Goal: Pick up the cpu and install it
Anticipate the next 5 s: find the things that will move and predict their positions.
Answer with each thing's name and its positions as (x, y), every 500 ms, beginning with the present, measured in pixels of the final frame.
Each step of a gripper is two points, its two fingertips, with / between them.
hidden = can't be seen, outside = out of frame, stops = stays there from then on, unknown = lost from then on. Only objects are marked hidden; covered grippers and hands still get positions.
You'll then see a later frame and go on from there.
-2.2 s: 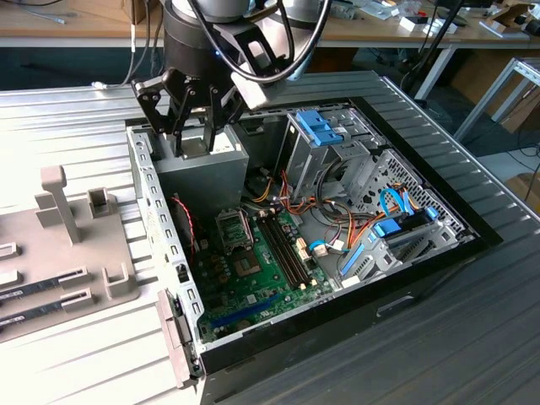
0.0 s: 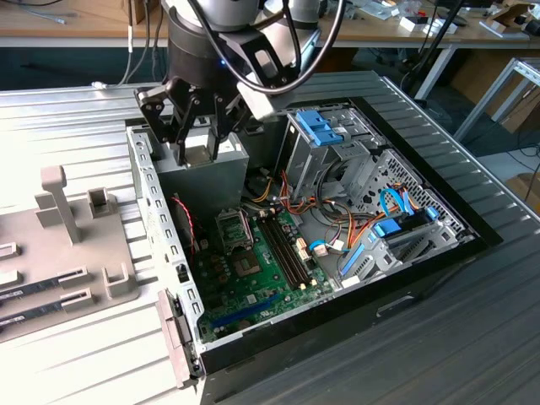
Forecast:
square silver CPU: (197, 156) (198, 157) (198, 158) (198, 158) (199, 159) (199, 160) (199, 161) (200, 162) (200, 163) stops

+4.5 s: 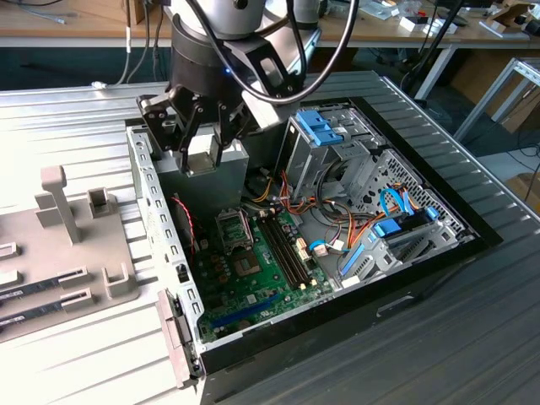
square silver CPU: (201, 164) (202, 166) (204, 168) (206, 169) (208, 171) (209, 172) (211, 173) (212, 174) (214, 176) (215, 178) (217, 179)
gripper: (211, 162)/(182, 166) (212, 164)/(183, 169) (215, 165)/(186, 170) (218, 167)/(189, 172) (220, 169)/(191, 174) (221, 170)/(192, 175) (222, 172)/(193, 177) (223, 173)/(194, 178) (224, 174)/(195, 180) (226, 176)/(197, 181) (227, 178)/(198, 183)

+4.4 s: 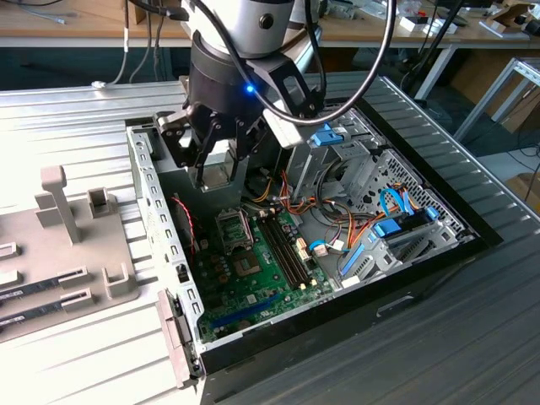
square silver CPU: (215, 177) (217, 179) (218, 181) (220, 183) (222, 184) (223, 185) (224, 186) (225, 187) (227, 189) stops
gripper: (225, 175)/(196, 181) (226, 177)/(198, 183) (228, 180)/(200, 186) (230, 181)/(202, 187) (232, 182)/(203, 187) (233, 182)/(205, 188) (234, 184)/(206, 190) (236, 185)/(207, 191) (237, 186)/(209, 192) stops

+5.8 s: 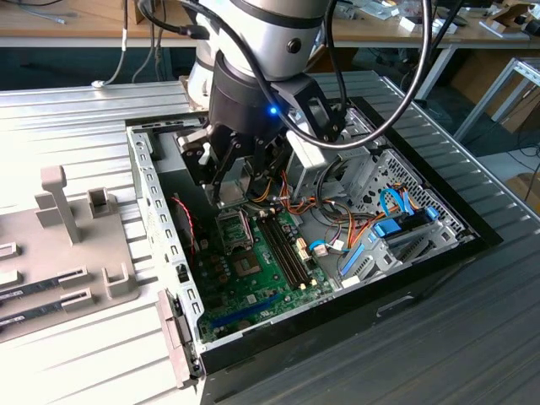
square silver CPU: (231, 193) (233, 194) (234, 195) (236, 196) (238, 197) (240, 197) (241, 197) (241, 197) stops
gripper: (241, 191)/(212, 197) (242, 192)/(214, 198) (244, 193)/(216, 200) (246, 194)/(218, 200) (247, 194)/(219, 200) (248, 195)/(220, 201) (251, 195)/(223, 202) stops

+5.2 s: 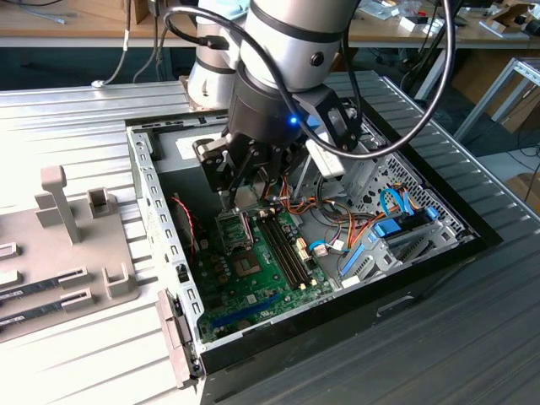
square silver CPU: (246, 197) (247, 197) (249, 197) (251, 197) (252, 197) (253, 197) (254, 198) stops
gripper: (254, 196)/(227, 202) (256, 196)/(229, 202) (259, 196)/(232, 202) (261, 195)/(234, 202) (262, 196)/(235, 202) (263, 196)/(236, 202) (264, 196)/(237, 202) stops

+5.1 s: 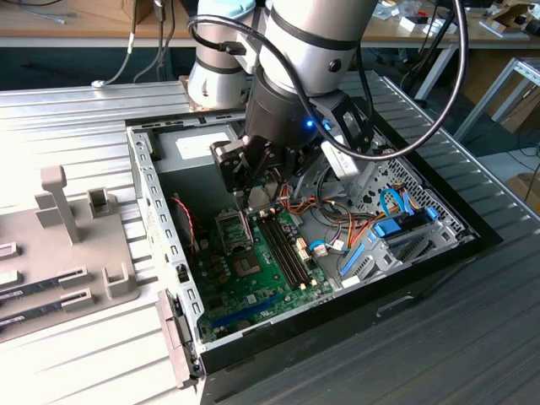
square silver CPU: (258, 198) (259, 198) (260, 198) (261, 198) (264, 198) (265, 199) (267, 199) (268, 199) (270, 199) stops
gripper: (267, 196)/(241, 202) (268, 197)/(242, 203) (269, 197)/(243, 203) (270, 197)/(245, 203) (272, 197)/(247, 203) (273, 197)/(248, 203) (275, 197)/(250, 203) (276, 197)/(251, 203) (277, 197)/(252, 203) stops

